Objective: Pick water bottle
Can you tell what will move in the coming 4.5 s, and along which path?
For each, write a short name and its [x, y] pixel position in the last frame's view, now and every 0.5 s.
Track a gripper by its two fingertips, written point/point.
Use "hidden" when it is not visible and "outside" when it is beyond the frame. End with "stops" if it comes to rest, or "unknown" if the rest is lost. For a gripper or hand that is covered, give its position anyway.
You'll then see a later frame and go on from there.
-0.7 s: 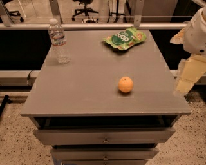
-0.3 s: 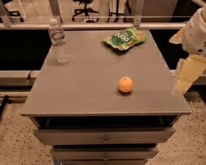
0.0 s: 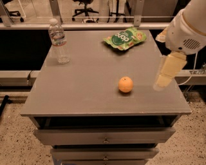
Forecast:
robot gripper: [158, 89]/[156, 39] [124, 83]/[125, 37] [108, 80]/[111, 36] [99, 77]/[103, 36] [86, 72]/[91, 34] [73, 68]/[79, 33] [64, 65]/[71, 33] [55, 61]/[62, 33] [49, 56]/[56, 35] [46, 49]/[53, 36]

